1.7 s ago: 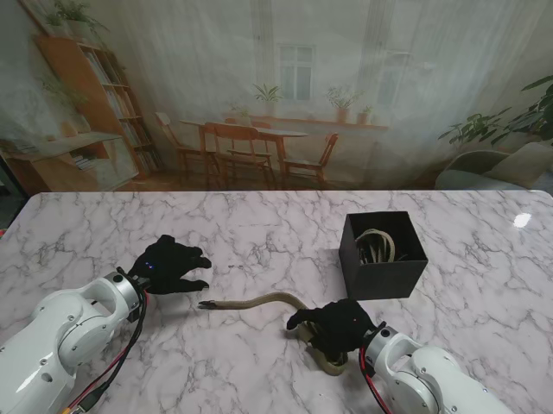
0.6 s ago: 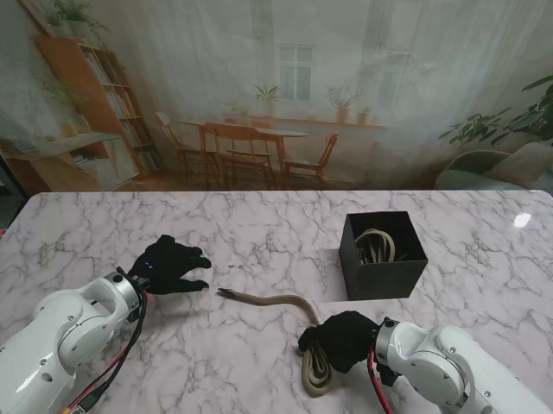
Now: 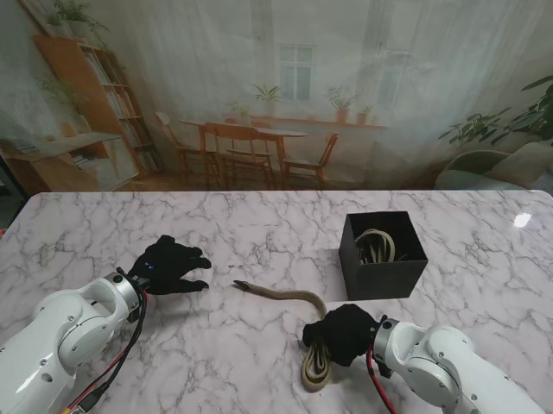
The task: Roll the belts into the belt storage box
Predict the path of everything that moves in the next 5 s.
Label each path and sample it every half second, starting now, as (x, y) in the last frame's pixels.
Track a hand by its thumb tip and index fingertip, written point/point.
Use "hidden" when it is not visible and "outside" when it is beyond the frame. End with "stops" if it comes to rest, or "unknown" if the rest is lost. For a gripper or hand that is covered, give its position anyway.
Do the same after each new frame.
khaki woven belt: (305, 335) (302, 346) (299, 357) (298, 353) (297, 352) (296, 351) (296, 349) (296, 347) (295, 345) (293, 343) (294, 340)
left robot hand: (207, 286)/(210, 265) (207, 287)/(210, 265) (207, 287)/(210, 266) (223, 302)/(232, 275) (248, 325)/(262, 294) (247, 333)/(254, 314) (252, 333)/(264, 306) (252, 329)/(265, 316) (242, 327)/(251, 320) (239, 341)/(249, 332) (255, 359)/(259, 345)
right robot hand: (325, 347)/(306, 343) (320, 359)/(305, 344) (315, 370)/(304, 344) (314, 367)/(303, 341) (312, 366)/(301, 339) (311, 364)/(301, 338) (311, 363)/(301, 337) (311, 362)/(301, 335) (312, 359)/(302, 333) (309, 357)/(302, 329) (304, 353)/(295, 324)

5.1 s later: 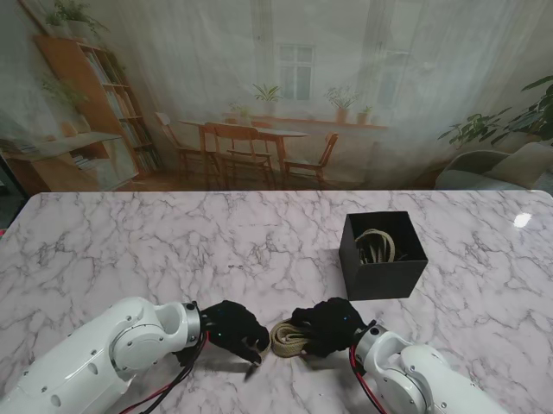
khaki woven belt: (294, 339) (296, 337) (297, 337) (296, 337) (298, 331) (296, 326) (292, 325) (290, 327) (294, 329) (304, 322) (323, 281)
left robot hand: (258, 362)/(262, 348) (261, 364)/(269, 349) (263, 367)/(273, 351) (262, 370)/(274, 351) (266, 367)/(279, 345) (267, 365)/(283, 344) (264, 365)/(279, 343) (255, 367)/(271, 338) (231, 337)/(246, 302) (208, 305)/(215, 272) (201, 287)/(202, 264)
right robot hand: (303, 352)/(294, 323) (301, 350)/(292, 322) (299, 349)/(290, 322) (298, 348)/(290, 321) (294, 346)/(292, 319) (284, 346)/(288, 314) (284, 344)/(287, 315) (287, 343)/(285, 315) (291, 344)/(291, 316) (296, 338)/(301, 307) (322, 301)/(320, 266)

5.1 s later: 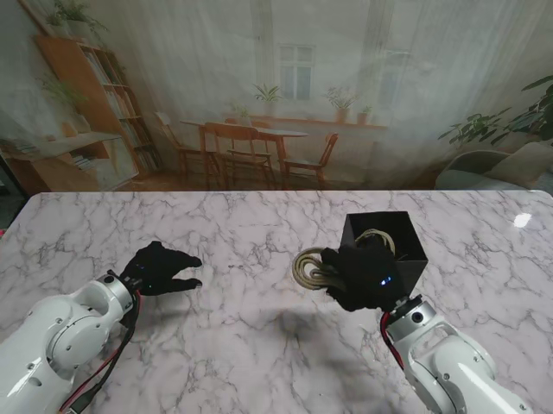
khaki woven belt: (327, 272) (376, 219) (378, 225) (378, 230) (378, 234) (379, 239) (380, 245) stops
left robot hand: (200, 284)/(200, 263) (201, 284)/(201, 262) (204, 285)/(204, 262) (206, 285)/(207, 264) (209, 286)/(209, 265) (210, 286)/(211, 265) (211, 285)/(212, 264) (218, 273)/(220, 249) (239, 250)/(243, 225) (235, 258)/(236, 243) (229, 260)/(229, 246)
right robot hand: (328, 292)/(324, 256) (375, 241)/(367, 205) (379, 244)/(370, 213) (380, 246)/(371, 219) (381, 250)/(372, 224) (383, 251)/(373, 223) (382, 249)/(376, 215) (374, 232)/(358, 190) (290, 245)/(288, 210) (273, 261)/(273, 237) (280, 260)/(280, 239)

